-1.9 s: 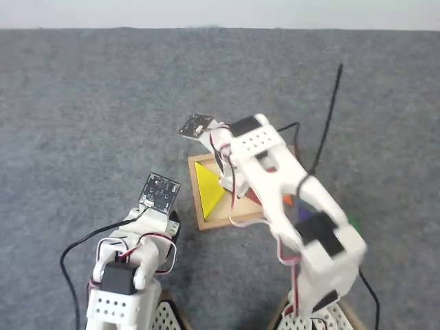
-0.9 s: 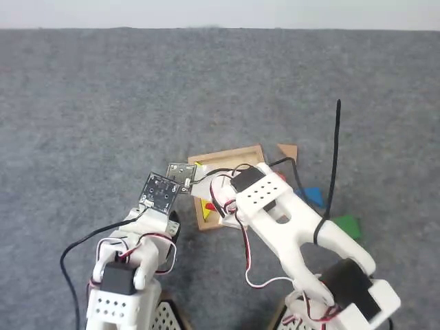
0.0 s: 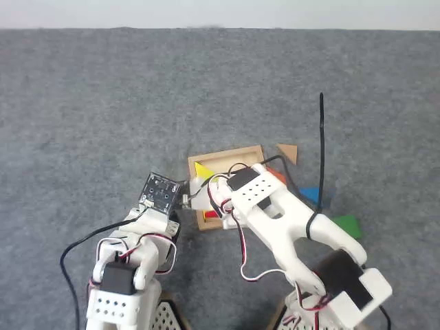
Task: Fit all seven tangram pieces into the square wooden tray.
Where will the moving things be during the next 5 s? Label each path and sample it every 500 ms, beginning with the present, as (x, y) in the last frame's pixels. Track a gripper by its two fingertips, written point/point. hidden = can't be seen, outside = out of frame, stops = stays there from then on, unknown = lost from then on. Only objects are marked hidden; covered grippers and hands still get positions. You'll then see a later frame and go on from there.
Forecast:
large red triangle: (234, 205) (234, 205) (235, 206) (235, 206) (236, 205) (231, 210) (231, 210) (230, 211) stops
right gripper: (236, 217)/(233, 190) (238, 217)/(231, 188) (239, 207)/(233, 179) (239, 200)/(242, 175) (252, 189)/(262, 177) (242, 199)/(250, 188) (249, 208)/(257, 198) (260, 204)/(272, 195) (272, 200)/(286, 191) (274, 195)/(291, 186) (271, 188)/(289, 179)

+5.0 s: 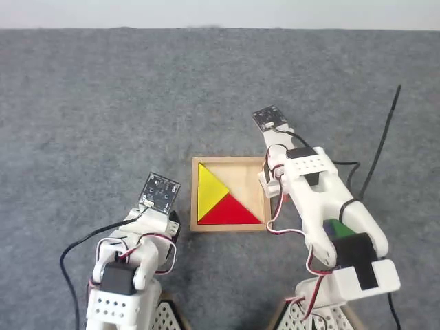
orange parallelogram: (280, 185) (273, 177) (266, 168) hidden hidden hidden (236, 177) (235, 177) (238, 178) (243, 186) (245, 189)
right gripper: (271, 188)/(289, 179) (266, 184)/(284, 174) (262, 180)/(279, 170) (251, 183)/(267, 172) (235, 191)/(251, 178) (234, 189)/(249, 176) (235, 186)/(251, 173) (234, 184)/(250, 171) (238, 187)/(255, 174) (247, 201)/(262, 189) (249, 200)/(265, 188)

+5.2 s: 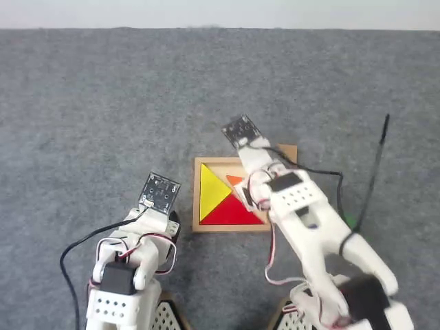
square wooden tray: (232, 195) (232, 195) (232, 195) (232, 195) (236, 195) (241, 196) stops
large yellow triangle: (211, 192) (211, 192) (211, 193) (210, 194) (214, 195) (219, 196) stops
large red triangle: (232, 214) (232, 214) (232, 214) (232, 214) (236, 215) (241, 216) stops
orange parallelogram: (245, 189) (245, 189) (248, 192) (250, 194) (257, 196) (264, 199) (268, 200) stops
right gripper: (249, 196)/(264, 184) (230, 188)/(244, 176) (234, 190)/(246, 179) (237, 192)/(248, 182) (247, 193)/(257, 182) (257, 193)/(268, 183) (282, 194)/(293, 183) (298, 181)/(309, 169) (289, 164)/(302, 150) (285, 158)/(298, 143) (285, 157)/(296, 143)

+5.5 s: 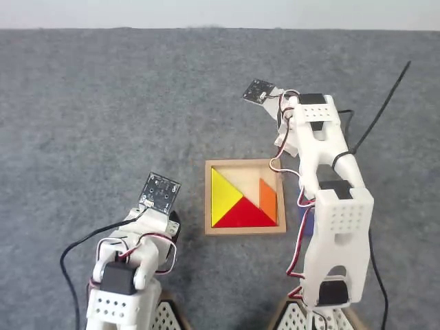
right gripper: (285, 155)/(295, 144) (286, 142)/(296, 130) (275, 164)/(281, 151) (261, 195)/(263, 180) (256, 198)/(254, 185) (252, 200)/(245, 189) (248, 203)/(236, 194) (259, 176)/(258, 163) (269, 154)/(277, 139) (255, 181)/(267, 169) (240, 216)/(250, 205)

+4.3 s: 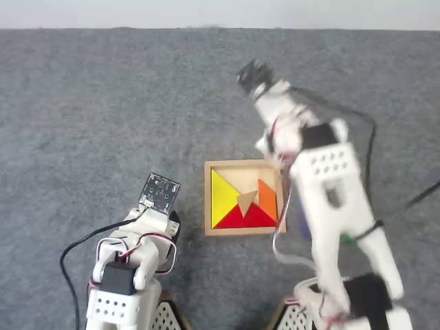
small tan triangle: (246, 201) hidden hidden hidden (250, 197) hidden hidden hidden hidden hidden (255, 197)
right gripper: (270, 155)/(283, 142) (240, 210)/(251, 199) (239, 221)/(248, 211) (242, 219)/(249, 211) (251, 209)/(258, 202) (250, 207)/(256, 200) (245, 204)/(251, 197) (248, 199)/(253, 193) (252, 199)/(258, 193) (257, 202)/(263, 196) (281, 211)/(290, 204)

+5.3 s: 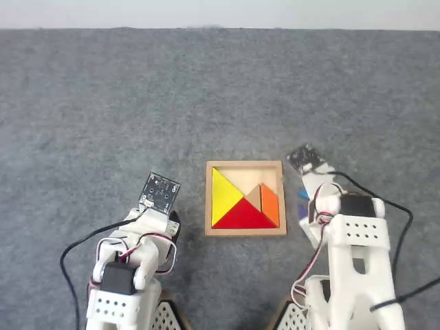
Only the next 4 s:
green square: hidden hidden hidden hidden hidden (354, 215) (343, 195) (297, 186) (250, 178)
right gripper: (311, 224)/(324, 216) (326, 225)/(347, 219) (331, 227)/(359, 221) (331, 229)/(363, 224) (333, 228)/(363, 224) (339, 215)/(368, 210) (328, 195)/(356, 188) (282, 190)/(308, 178) (236, 184)/(260, 168)

